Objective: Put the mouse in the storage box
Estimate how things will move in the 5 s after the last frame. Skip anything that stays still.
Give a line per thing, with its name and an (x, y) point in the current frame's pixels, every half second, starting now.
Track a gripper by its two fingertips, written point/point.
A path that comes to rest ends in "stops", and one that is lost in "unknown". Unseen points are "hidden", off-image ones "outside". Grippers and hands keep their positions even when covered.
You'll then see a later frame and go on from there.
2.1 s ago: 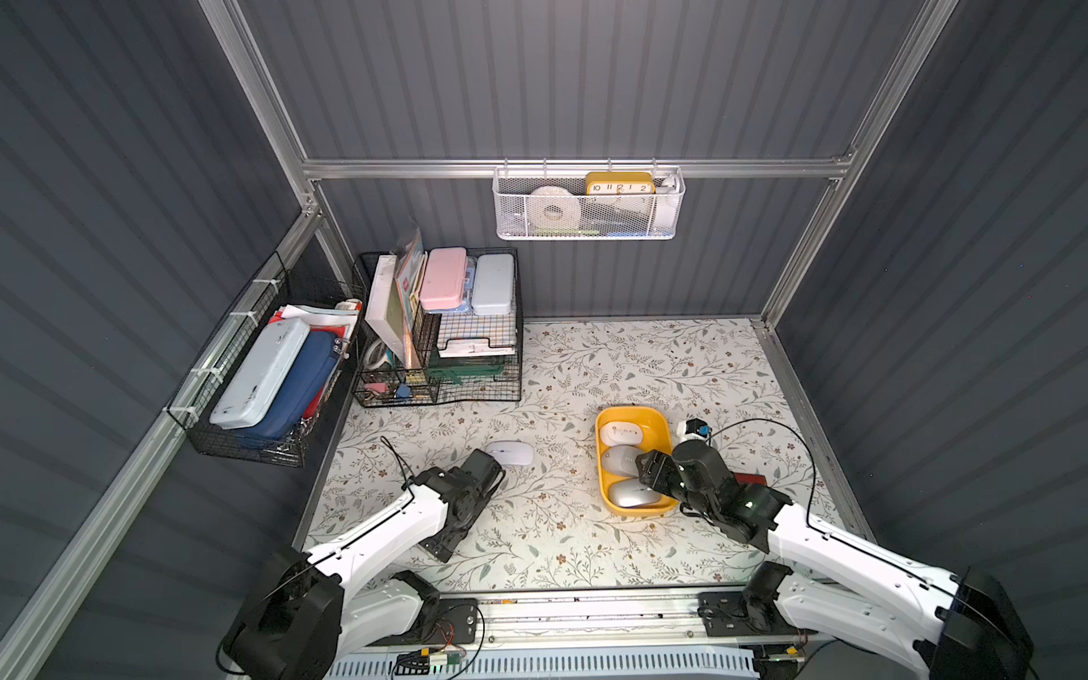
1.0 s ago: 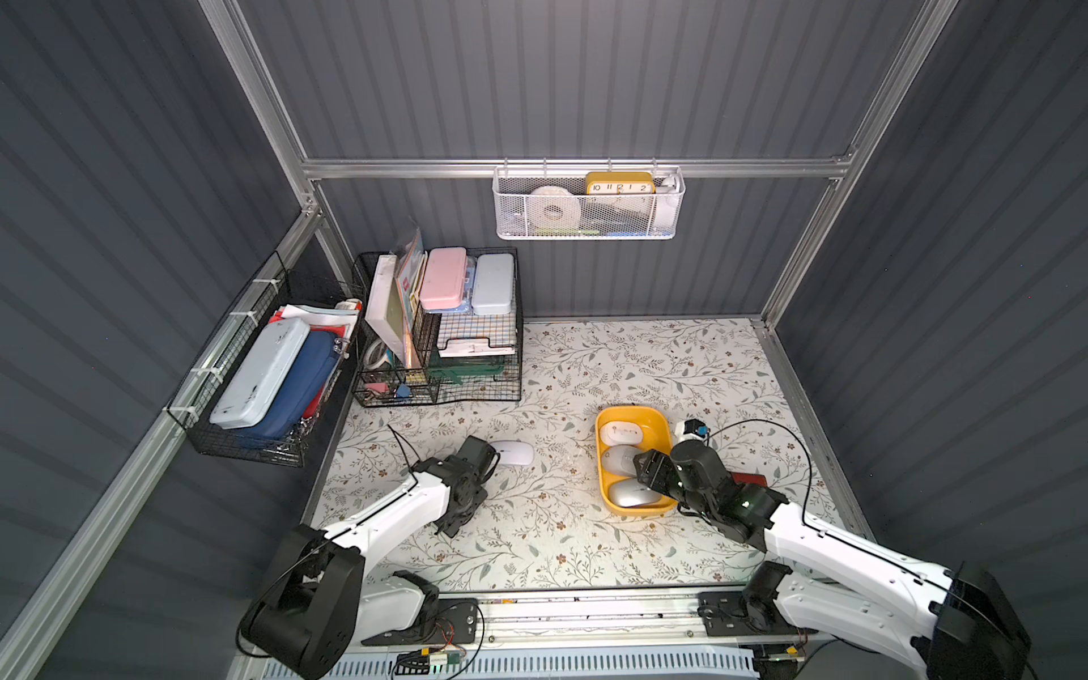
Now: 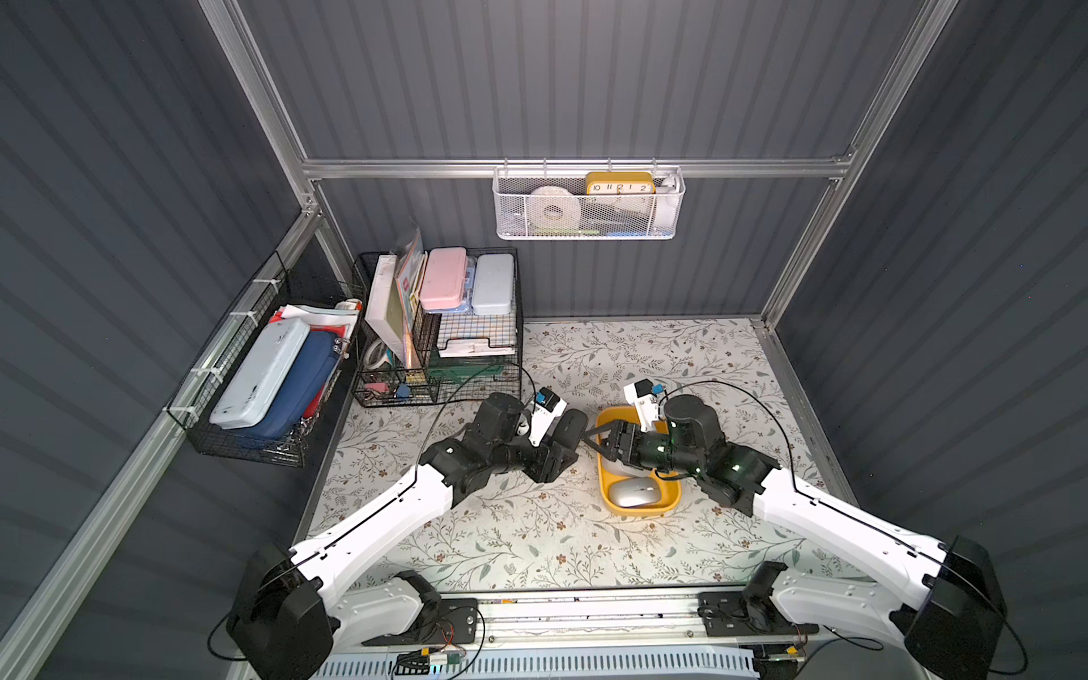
black mouse: (568, 430) (574, 438) (576, 442) (582, 438) (610, 422) (635, 420) (633, 424) (627, 423) (623, 427) (637, 435) (637, 435)
robot's left gripper: (556, 443)/(576, 458) (562, 451)/(579, 470) (563, 454)/(579, 474) (558, 449)/(581, 475) (517, 446)/(555, 467) (446, 471)/(494, 468) (443, 488)/(491, 478) (446, 491)/(493, 481) (449, 494)/(496, 484) (459, 499)/(504, 485) (487, 476)/(527, 454)
robot's right gripper: (583, 437)/(600, 443) (575, 443)/(590, 449) (564, 445)/(574, 449) (565, 445)/(572, 448) (611, 415)/(619, 420) (629, 412)/(637, 418) (626, 415)/(633, 422) (625, 414)/(631, 424) (625, 414)/(636, 432) (640, 411)/(657, 433) (650, 410)/(673, 426)

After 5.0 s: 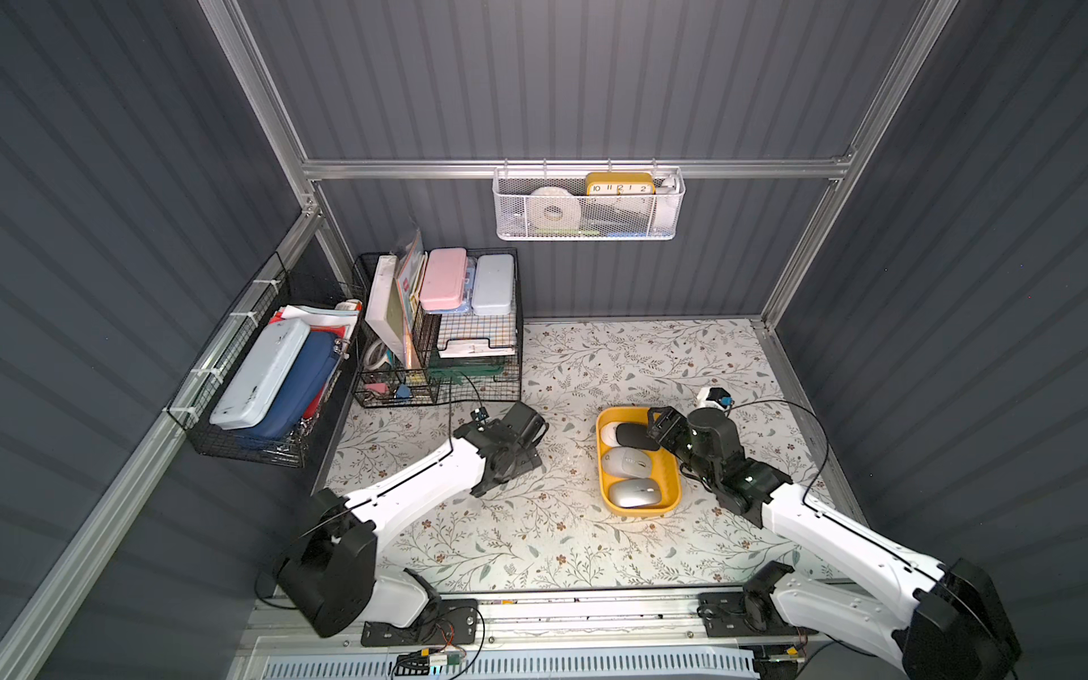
white mouse: hidden (508, 454) (508, 454) (508, 454) (509, 455) (512, 458) (527, 453) (561, 435) (575, 426) stops
robot's left gripper: (485, 478)/(526, 457) (491, 473)/(525, 447) (492, 469)/(521, 441) (492, 469)/(519, 440) (489, 475)/(517, 447) (496, 467)/(516, 449) (511, 464)/(534, 453) (551, 437)/(572, 442) (565, 432)/(582, 449) stops
robot's right gripper: (650, 409)/(672, 426) (653, 413)/(677, 427) (642, 419)/(667, 430) (641, 423)/(665, 435) (641, 428)/(665, 440) (642, 429)/(666, 441) (640, 431)/(664, 443) (615, 412)/(634, 422) (581, 427)/(597, 435) (567, 435)/(579, 441) (566, 438)/(574, 442)

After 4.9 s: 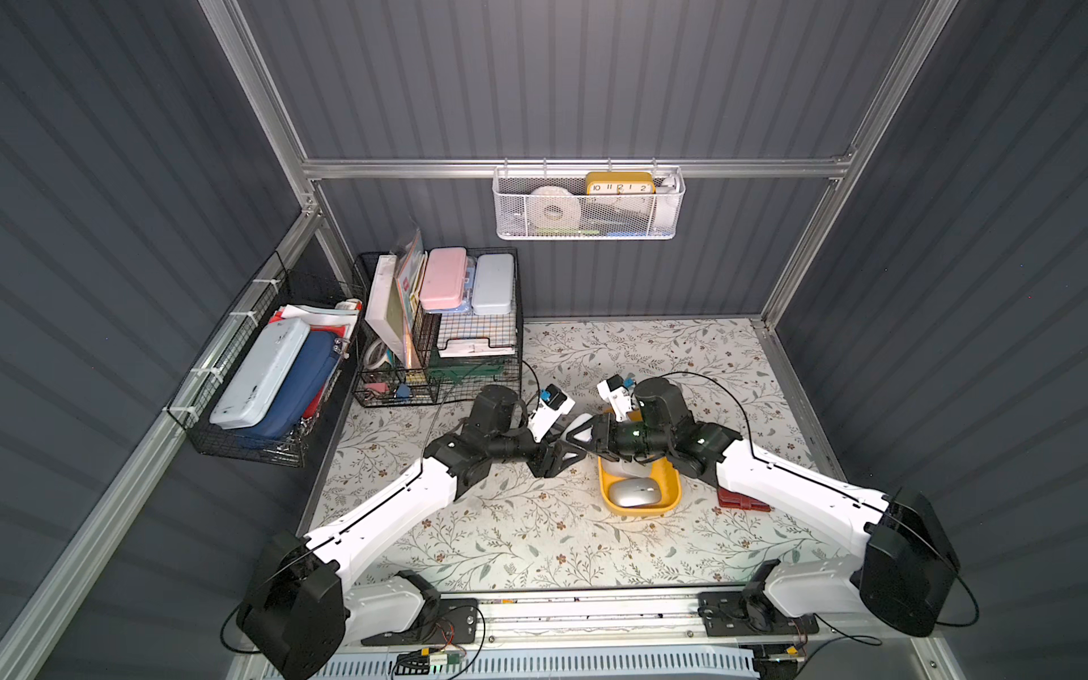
white mouse: (578, 430) (600, 421) (633, 443) (641, 462) (637, 471) (635, 474) (631, 476) stops
robot's left gripper: (570, 437)/(585, 456) (554, 433)/(581, 462) (510, 441)/(548, 460) (500, 445)/(540, 461) (500, 446)/(540, 461) (500, 448)/(540, 463) (500, 449)/(540, 464) (500, 449)/(540, 464) (499, 449)/(539, 463) (472, 446)/(517, 454) (426, 453)/(473, 451)
robot's right gripper: (566, 438)/(574, 442) (586, 420)/(594, 424) (637, 432)/(645, 438) (635, 458)/(643, 465) (631, 464)/(640, 471) (631, 467)/(640, 473) (631, 466)/(640, 473) (635, 464)/(652, 476) (650, 442)/(672, 453) (680, 408)/(711, 416) (721, 395)/(761, 409)

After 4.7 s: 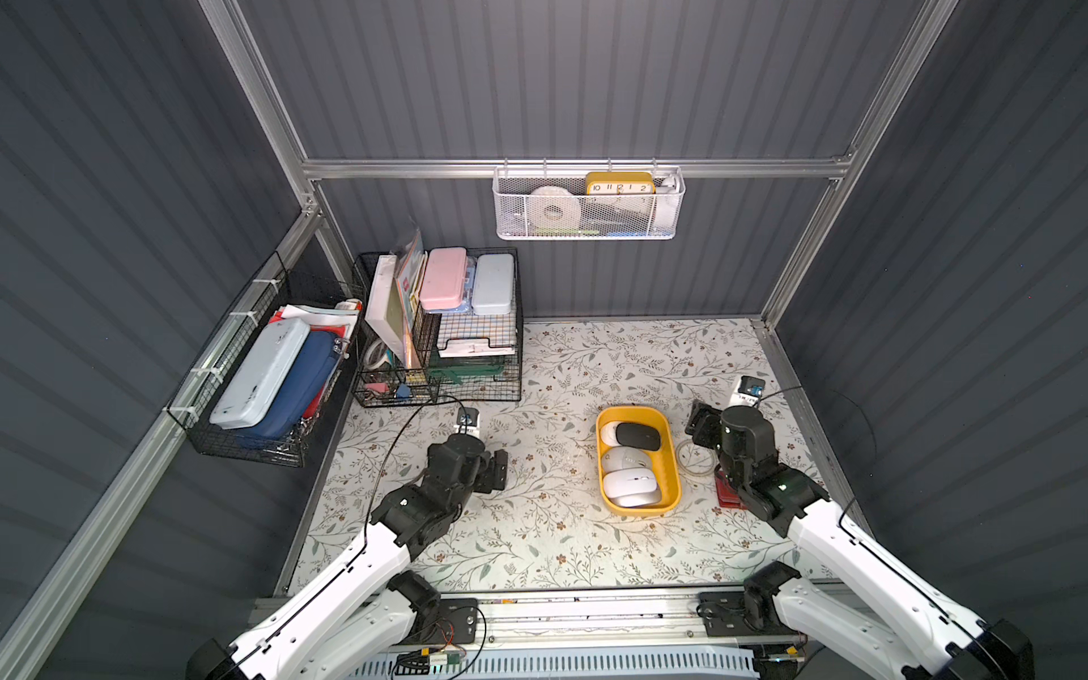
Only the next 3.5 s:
robot's left gripper: (455, 446)/(501, 452) (422, 453)/(469, 450) (425, 446)/(467, 443) (442, 419)/(482, 422) (439, 421)/(478, 425) (430, 420)/(468, 418) stops
robot's right gripper: (694, 401)/(730, 411) (729, 399)/(769, 414) (733, 407)/(771, 422) (738, 402)/(775, 417) (710, 402)/(748, 409) (704, 391)/(746, 396) stops

